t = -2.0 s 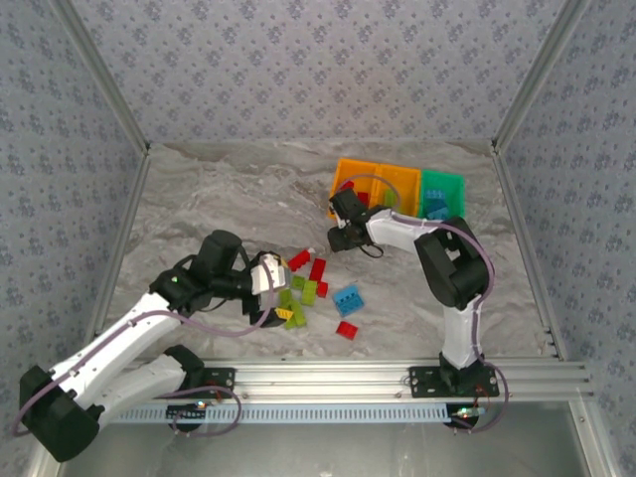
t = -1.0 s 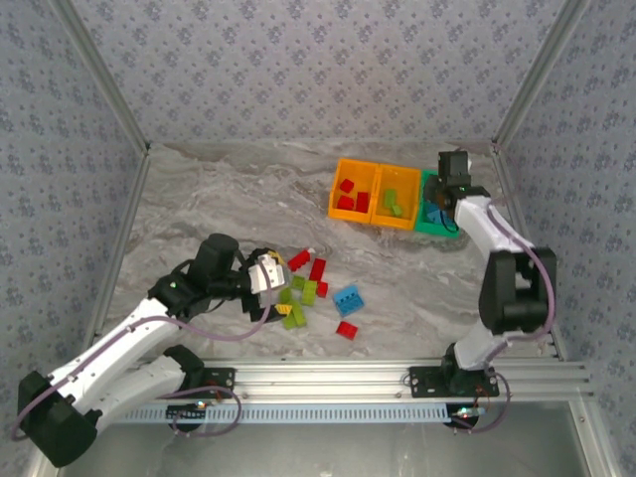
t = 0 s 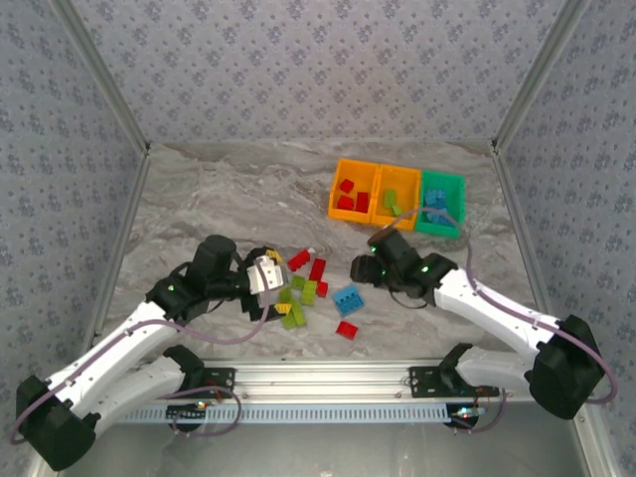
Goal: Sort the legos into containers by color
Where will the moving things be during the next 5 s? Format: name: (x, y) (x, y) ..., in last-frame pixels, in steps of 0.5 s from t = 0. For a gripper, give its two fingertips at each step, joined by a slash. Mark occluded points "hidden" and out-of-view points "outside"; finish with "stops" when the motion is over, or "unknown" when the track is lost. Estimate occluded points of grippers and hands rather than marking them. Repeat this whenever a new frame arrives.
blue lego brick: (351, 305) hidden hidden hidden hidden (433, 209) (434, 203) hidden (439, 202) stops
robot's left gripper: (281, 265)/(289, 304) (282, 267)/(289, 307) (282, 268)/(289, 308) (283, 269)/(289, 309) (275, 253)/(290, 289) (272, 246)/(290, 282) (265, 243)/(288, 272) (249, 251)/(276, 245) (279, 300)/(296, 289) (282, 304)/(293, 295) (296, 267)/(304, 263)
robot's right gripper: (357, 270)/(380, 275) (337, 318)/(373, 314) (344, 314)/(368, 303) (350, 304)/(370, 297) (402, 239)/(424, 244) (426, 189)/(448, 199) (412, 188)/(441, 198) (354, 258)/(384, 255) (357, 267)/(387, 264) (360, 268)/(390, 265) (357, 268)/(385, 265)

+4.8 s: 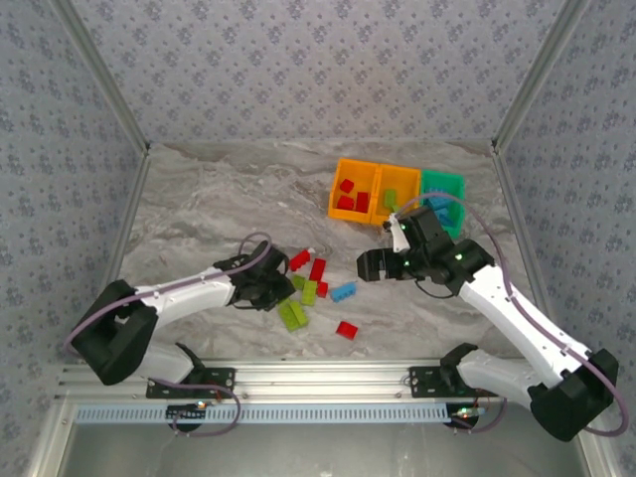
long red lego brick: (317, 269) (317, 269) (317, 269) (317, 269) (317, 269) (317, 269) (326, 264) (340, 255) (347, 221) (348, 203) (350, 186)
robot's left gripper: (281, 300)/(289, 293) (349, 207)/(359, 205) (392, 181)/(404, 183) (374, 174)/(394, 179) (281, 201)/(306, 217) (274, 267)/(282, 308) (272, 271)/(278, 312) (274, 269)/(280, 310) (258, 246)/(279, 281) (251, 241)/(275, 273) (256, 222)/(286, 241)
robot's right gripper: (361, 268)/(391, 266) (371, 247)/(401, 247) (398, 245)/(431, 249) (401, 251)/(435, 256) (357, 272)/(387, 273) (314, 269)/(344, 269) (312, 269)/(332, 268) (333, 250)/(344, 250) (347, 178)/(360, 180) (352, 180)/(371, 182) (368, 247)/(393, 245)

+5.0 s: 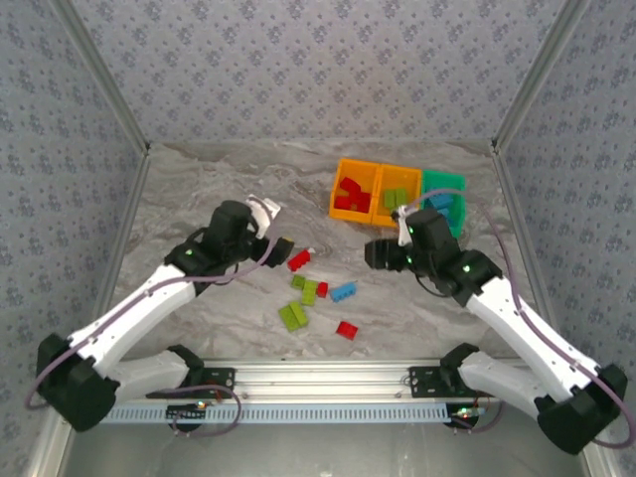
blue lego brick: (343, 292) (343, 292) (343, 292) (343, 292) (343, 292) (343, 292) hidden hidden hidden hidden (441, 193)
long red lego brick: (299, 260) (299, 260) (299, 260) hidden hidden (363, 185) stops
robot's left gripper: (257, 222)/(287, 241) (294, 245)/(317, 257) (300, 256)/(304, 258) (330, 221)/(336, 225) (356, 165)/(364, 168) (344, 163)/(361, 170) (280, 205)/(302, 227) (275, 263)/(284, 304) (281, 279)/(284, 321) (275, 266)/(283, 307) (264, 252)/(281, 288)
robot's right gripper: (368, 249)/(393, 247) (367, 300)/(398, 299) (370, 298)/(404, 299) (376, 278)/(412, 279) (386, 270)/(422, 274) (388, 272)/(425, 277) (340, 291)/(375, 283) (331, 299)/(361, 285) (335, 294)/(355, 286) (410, 217)/(432, 223) (436, 181)/(461, 195)

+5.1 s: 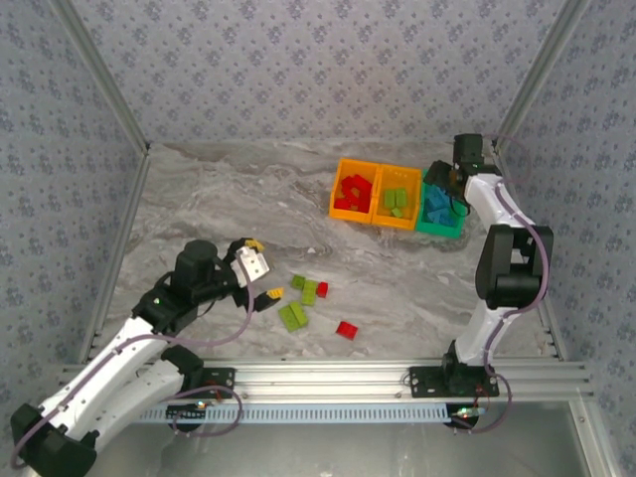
wide red lego brick: (347, 330) (347, 330) hidden hidden (346, 300) (352, 254) (359, 208) (363, 181) stops
robot's left gripper: (263, 251)/(281, 288) (270, 270)/(278, 311) (278, 286)/(278, 327) (279, 289)/(278, 330) (280, 276)/(285, 316) (278, 267)/(288, 306) (275, 269)/(284, 309) (278, 280)/(279, 321) stops
robot's right gripper: (434, 179)/(459, 193) (383, 224)/(415, 228) (341, 342)/(367, 319) (345, 342)/(356, 331) (351, 292)/(360, 287) (358, 190)/(369, 189) (357, 202)/(377, 199) (320, 291)/(344, 276) (319, 298)/(335, 281) (315, 293)/(325, 281) (318, 294)/(328, 283)

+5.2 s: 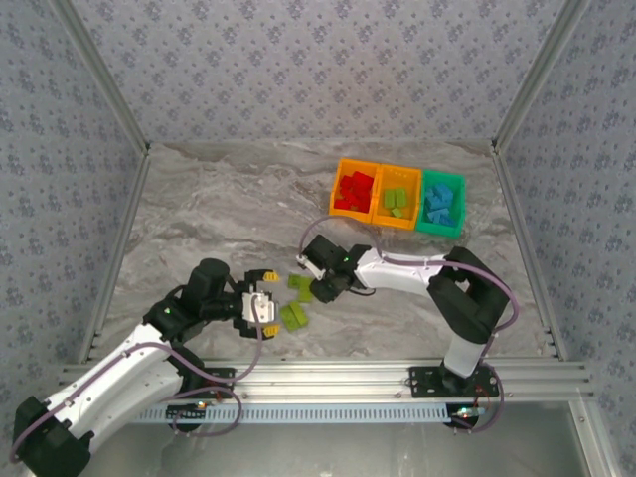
robot's left gripper: (278, 283)/(279, 324) (269, 256)/(286, 291) (250, 232)/(278, 250) (248, 241)/(269, 244) (280, 276)/(300, 267) (282, 281)/(303, 270) (285, 287)/(299, 279) (294, 270)/(304, 265) (387, 194)/(397, 194) (391, 175)/(409, 178) (292, 179)/(317, 184)
robot's right gripper: (320, 291)/(328, 283) (349, 232)/(360, 228) (353, 174)/(372, 172) (364, 191)/(390, 191) (375, 260)/(409, 257) (374, 262)/(409, 259) (365, 270)/(398, 266) (349, 279)/(381, 271) (393, 247)/(432, 246) (404, 255)/(443, 256) (363, 266)/(400, 265)

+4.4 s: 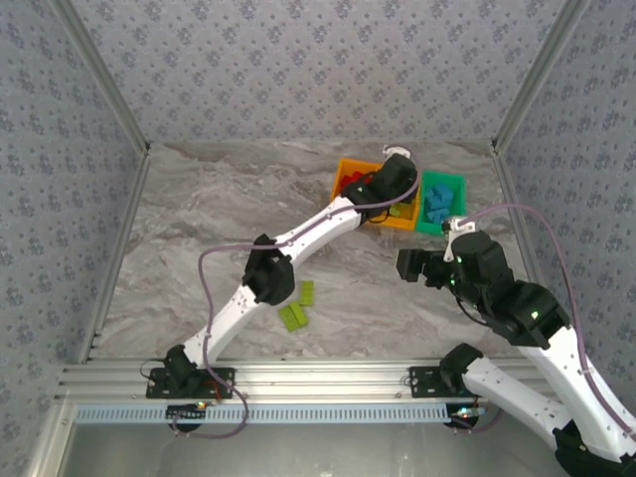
long green lego brick: (306, 293) (306, 293) (306, 293) (306, 293) (317, 284) hidden hidden hidden (396, 189) stops
robot's left gripper: (393, 178)/(410, 181) (323, 179)/(345, 184) (233, 237)/(262, 265) (255, 275)/(268, 318) (259, 276)/(272, 319) (295, 259)/(311, 298) (312, 237)/(340, 261) (267, 269)/(300, 264) (276, 309)/(295, 297) (285, 311)/(298, 304) (297, 308)/(303, 305)
robot's right gripper: (403, 253)/(443, 254) (381, 261)/(419, 261) (307, 285)/(338, 282) (296, 289)/(317, 287) (308, 286)/(318, 286) (352, 228)/(364, 230) (401, 180)/(416, 184) (386, 179)/(410, 186) (354, 261)/(384, 257) (368, 272)/(400, 269) (367, 288)/(398, 284)

